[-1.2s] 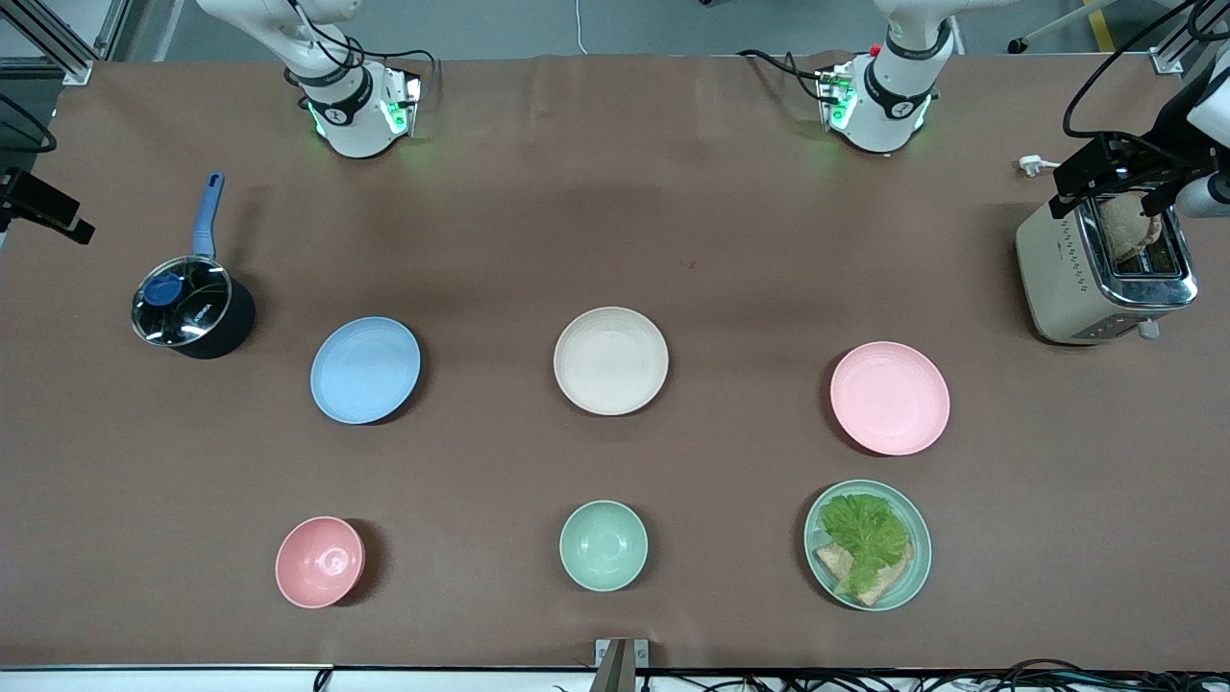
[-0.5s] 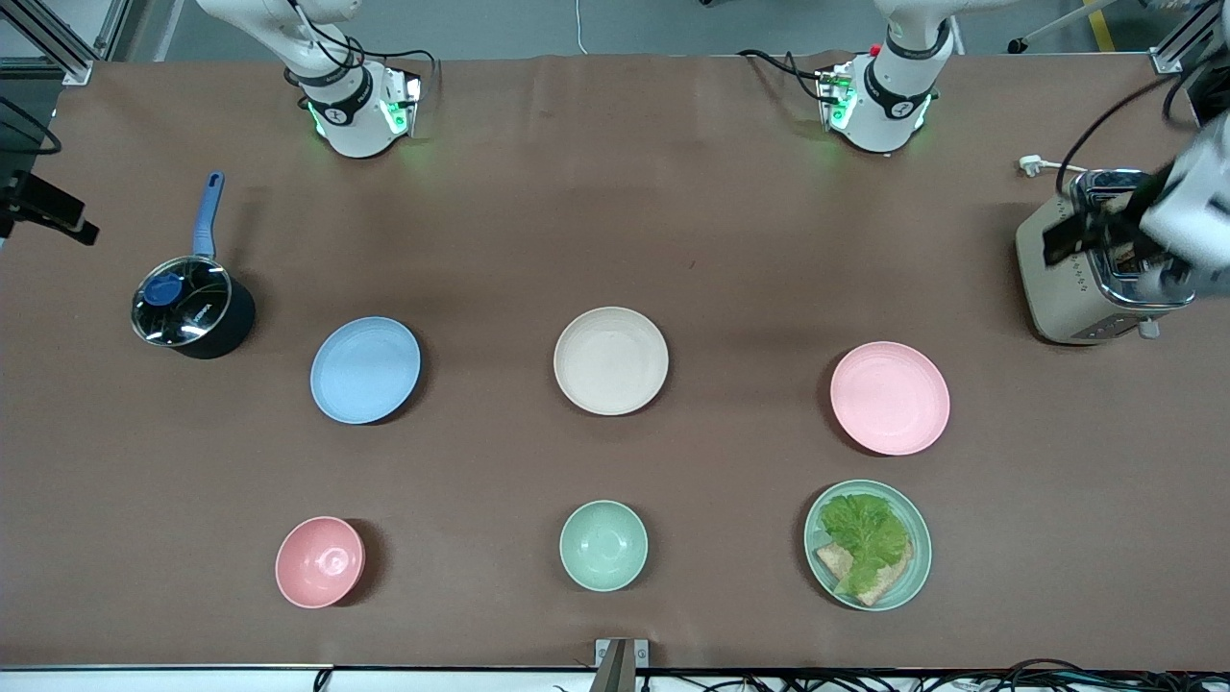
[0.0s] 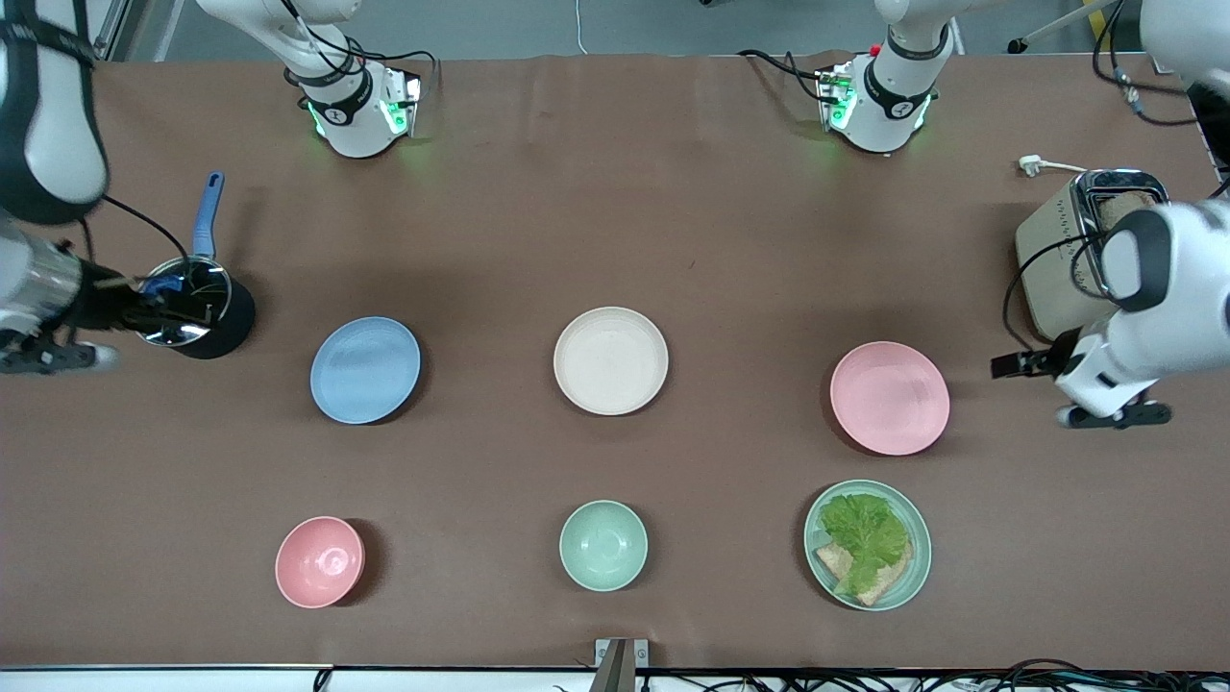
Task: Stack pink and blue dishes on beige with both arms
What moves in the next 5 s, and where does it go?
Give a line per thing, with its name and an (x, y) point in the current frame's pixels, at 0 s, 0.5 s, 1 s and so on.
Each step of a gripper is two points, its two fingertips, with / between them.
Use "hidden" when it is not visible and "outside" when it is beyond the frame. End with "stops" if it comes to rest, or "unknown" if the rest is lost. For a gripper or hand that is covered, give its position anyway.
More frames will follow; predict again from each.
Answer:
pink plate: (890, 398) (890, 398) (890, 400) (887, 408) (824, 383) (756, 372) (688, 364) (619, 356) stops
blue plate: (365, 369) (365, 369) (365, 369) (365, 369) (365, 369) (377, 366) (390, 363) (403, 360) (483, 364) (565, 353) (599, 349)
robot's left gripper: (997, 372)/(1054, 368) (945, 402)/(984, 400) (939, 405)/(958, 404) (941, 406)/(943, 406) (890, 380)/(892, 380) (735, 337)/(737, 336) (681, 334)/(682, 334) (671, 343)/(674, 343) (669, 360)/(705, 354) (829, 380)/(895, 358) (973, 348)/(1058, 336)
robot's right gripper: (158, 328)/(214, 323) (249, 382)/(289, 369) (284, 403)/(319, 385) (301, 399)/(330, 386) (318, 395)/(336, 387) (328, 388)/(331, 386) (300, 380)/(303, 379) (352, 370)/(354, 370) (429, 370)/(432, 370) (513, 358)/(516, 358) (550, 345)/(554, 345)

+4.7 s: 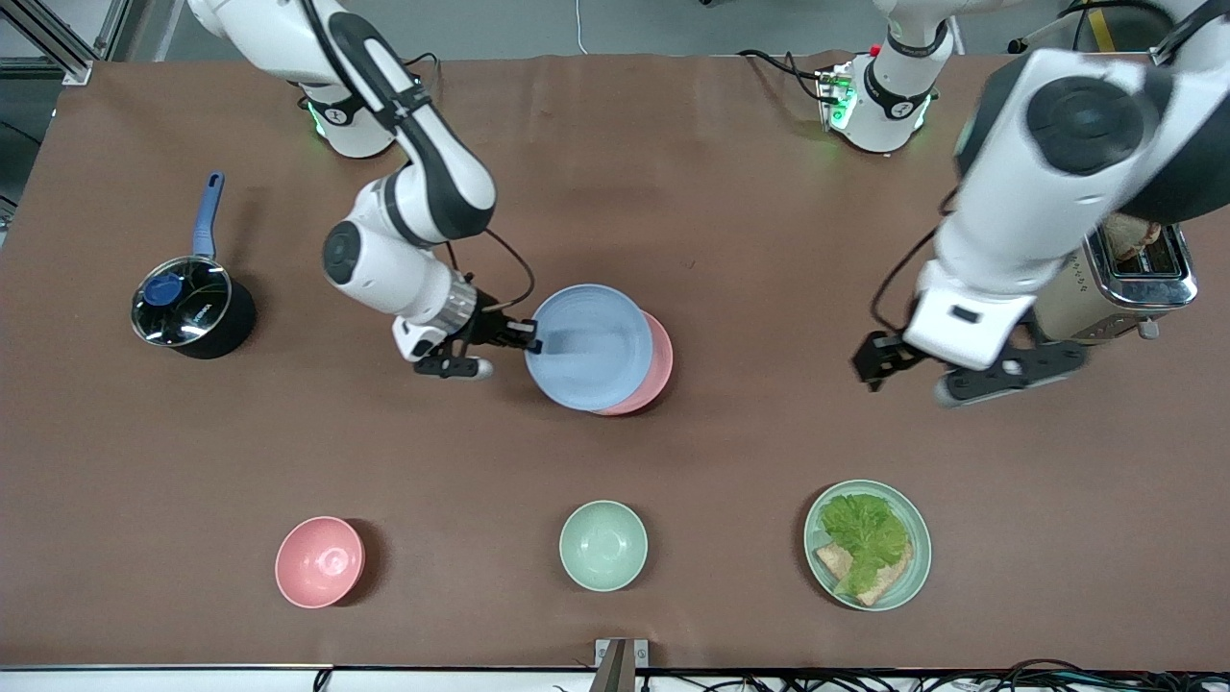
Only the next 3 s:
robot's left gripper: (876, 381)/(948, 362) (991, 326)/(1080, 317) (1056, 245)/(1147, 246) (1066, 215)/(1155, 216) (1060, 230)/(1148, 231) stops
robot's right gripper: (535, 348)/(539, 348) (551, 350)/(554, 350) (557, 348)/(561, 348) (546, 351)/(570, 351) (504, 375)/(547, 378) (395, 374)/(444, 374) (211, 339)/(277, 341)

